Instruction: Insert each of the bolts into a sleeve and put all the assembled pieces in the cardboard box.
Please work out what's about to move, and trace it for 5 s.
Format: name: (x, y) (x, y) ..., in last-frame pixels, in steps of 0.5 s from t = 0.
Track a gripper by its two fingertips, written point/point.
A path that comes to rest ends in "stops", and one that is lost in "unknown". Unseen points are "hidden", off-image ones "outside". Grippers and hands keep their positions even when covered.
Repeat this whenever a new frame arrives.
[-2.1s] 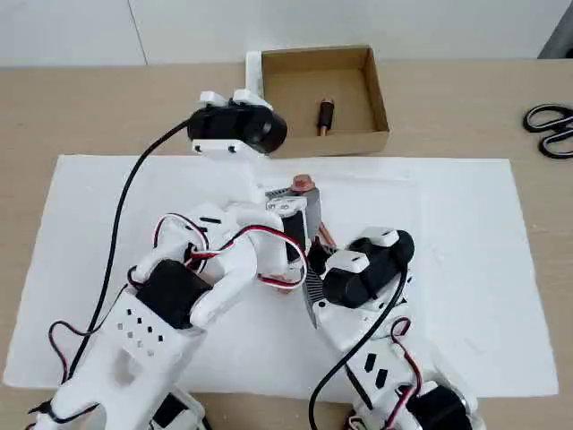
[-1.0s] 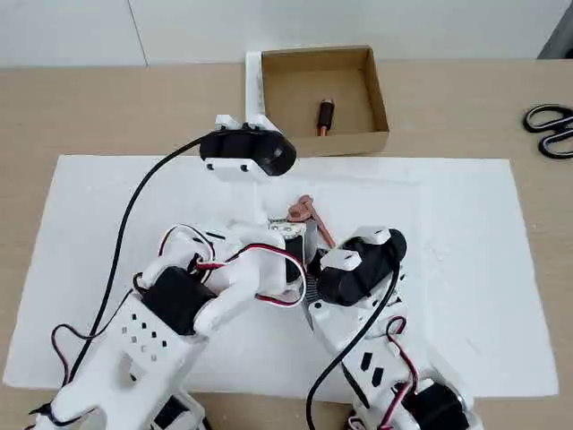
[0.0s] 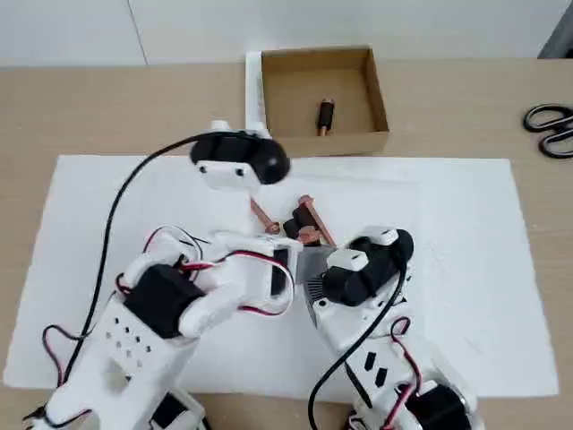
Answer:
copper bolt: (312, 250) (348, 196) (371, 163) hidden hidden hidden hidden hidden (347, 110) stops
black sleeve: (313, 254) (349, 201) (371, 169) hidden hidden hidden hidden hidden (348, 114) stops
left gripper: (328, 253)/(295, 245) (187, 203)/(168, 204) (103, 182)/(92, 187) (106, 202)/(95, 206) (107, 205)/(96, 208) (107, 207)/(97, 210) (108, 209)/(98, 211) (110, 214)/(100, 216) (112, 218)/(102, 220) stops
right gripper: (305, 263)/(326, 250) (340, 208)/(361, 201) (360, 144)/(381, 141) (359, 66)/(379, 65) (352, 77)/(373, 76) (344, 87)/(367, 86) (337, 98)/(361, 97) (288, 144)/(310, 137) (240, 190)/(258, 177) (227, 227)/(248, 212) (223, 263)/(247, 246)

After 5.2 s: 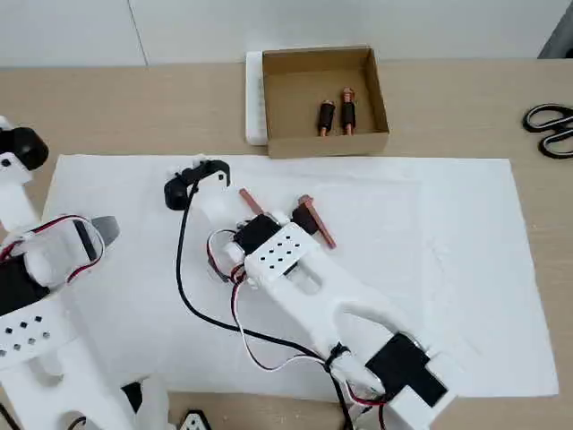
left gripper: (114, 220)/(103, 222) (117, 227)/(107, 228) (118, 227)/(107, 228) (118, 227)/(107, 228) (118, 227)/(107, 228) (118, 227)/(107, 228) (118, 227)/(107, 228) (118, 227)/(107, 228) (118, 227)/(107, 228) (137, 225)/(125, 225) (196, 233)/(184, 231)
right gripper: (221, 277)/(247, 259) (220, 274)/(249, 255) (221, 269)/(251, 252) (223, 270)/(251, 254) (225, 272)/(252, 257) (227, 273)/(252, 260) (228, 273)/(250, 261) (237, 266)/(257, 256) (276, 233)/(295, 224) (317, 226)/(335, 220) (350, 246)/(369, 241)

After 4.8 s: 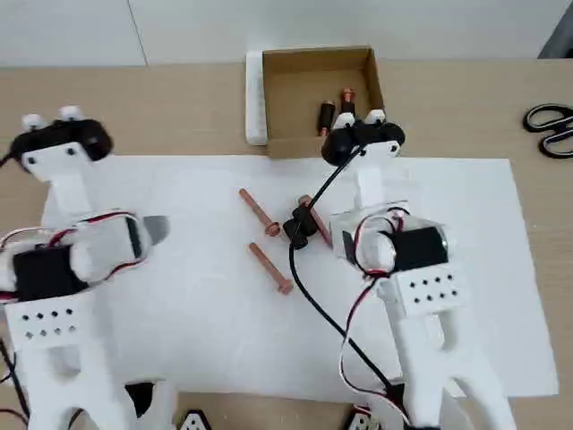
copper bolt: (271, 269) (271, 269) (271, 269) (271, 269) (271, 269) (270, 270) (269, 271) (257, 265) (252, 266) stops
black sleeve: (295, 234) (295, 234) (295, 234) (295, 234) (295, 234) (295, 234) (295, 234) hidden (284, 234) stops
left gripper: (165, 221)/(152, 222) (244, 251)/(233, 244) (257, 275)/(245, 267) (244, 272)/(235, 266) (271, 239)/(255, 233) (282, 263)/(254, 258) (293, 287)/(252, 282) (274, 286)/(253, 281) (268, 263)/(244, 257) (259, 263)/(239, 257) (261, 270)/(242, 264)
right gripper: (342, 247)/(361, 242) (362, 244)/(381, 240) (362, 244)/(381, 240) (400, 238)/(420, 237) (418, 236)/(438, 238) stops

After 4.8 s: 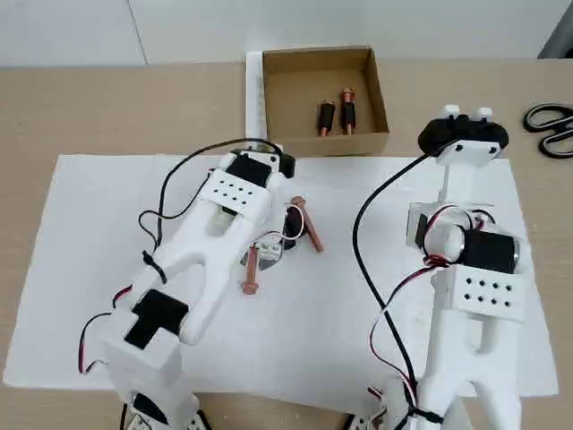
copper bolt: (252, 266) (251, 266) (251, 266) (245, 257) (229, 225) (228, 227) (231, 238) (234, 246) stops
left gripper: (261, 269)/(242, 263) (260, 271)/(242, 266) (258, 273)/(243, 269) (250, 264)/(238, 259) (216, 242)/(211, 231) (210, 241)/(210, 224) (214, 246)/(214, 232) (218, 237)/(216, 223) (237, 224)/(211, 220) (266, 234)/(219, 241) (262, 240)/(219, 250)
right gripper: (419, 235)/(439, 236) (419, 234)/(439, 236) (419, 234)/(439, 236) (419, 234)/(439, 236) (419, 234)/(439, 236) (419, 234)/(439, 236) (419, 234)/(439, 236) (419, 234)/(439, 236) (420, 226)/(440, 228) (421, 222)/(441, 224) (421, 221)/(441, 223)

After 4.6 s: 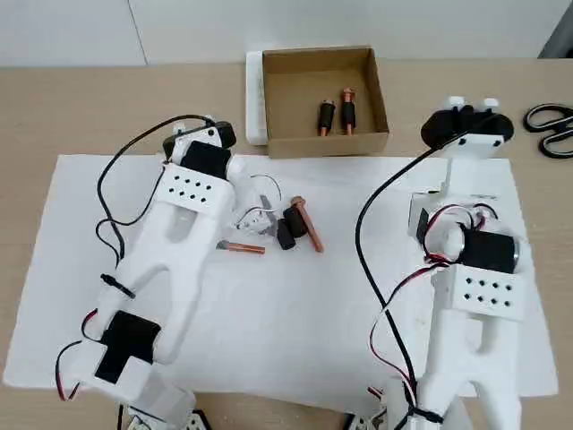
copper bolt: (234, 246) (233, 249) (232, 251) (232, 254) (233, 259) (234, 263) (205, 256) (206, 255) (200, 236) (194, 217) (180, 199)
left gripper: (272, 236)/(221, 245) (260, 241)/(218, 251) (248, 246)/(215, 256) (238, 251)/(213, 260) (239, 255)/(220, 259) (240, 259)/(227, 258) (215, 255)/(202, 249) (218, 250)/(204, 242) (211, 229)/(198, 222) (205, 209)/(192, 202) (192, 186)/(178, 181)
right gripper: (421, 221)/(441, 223) (421, 221)/(441, 222) (421, 220)/(441, 222) (421, 219)/(441, 221) (421, 219)/(441, 221) (421, 219)/(441, 221) (420, 225)/(440, 227) (419, 225)/(439, 227) (420, 217)/(440, 219) (422, 210)/(441, 211) (418, 207)/(438, 206)

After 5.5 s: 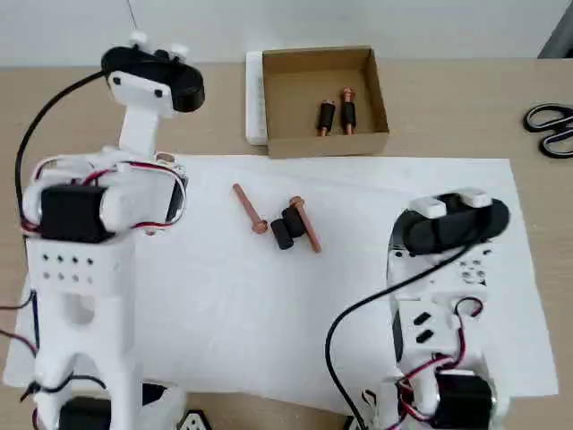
black sleeve: (409, 224) (376, 223) (325, 235) (293, 238) (287, 240) (287, 242) (288, 245) (288, 246) (287, 248) stops
copper bolt: (158, 193) (213, 181) (245, 172) (249, 174) (249, 179) (256, 185) (264, 192) (270, 200) (277, 208) (276, 218) (274, 224)
left gripper: (176, 161)/(158, 160) (227, 161)/(208, 160) (257, 156)/(237, 157) (261, 158)/(241, 160) (261, 163)/(240, 165) (267, 169)/(246, 171) (274, 176)/(254, 177) (281, 185)/(260, 184) (287, 194)/(266, 191) (285, 205)/(265, 202) (284, 212)/(262, 208)
right gripper: (397, 228)/(420, 221) (364, 229)/(387, 221) (313, 242)/(336, 231) (284, 246)/(305, 232) (277, 248)/(298, 232) (277, 248)/(298, 232) (277, 248)/(298, 233) (277, 250)/(298, 235) stops

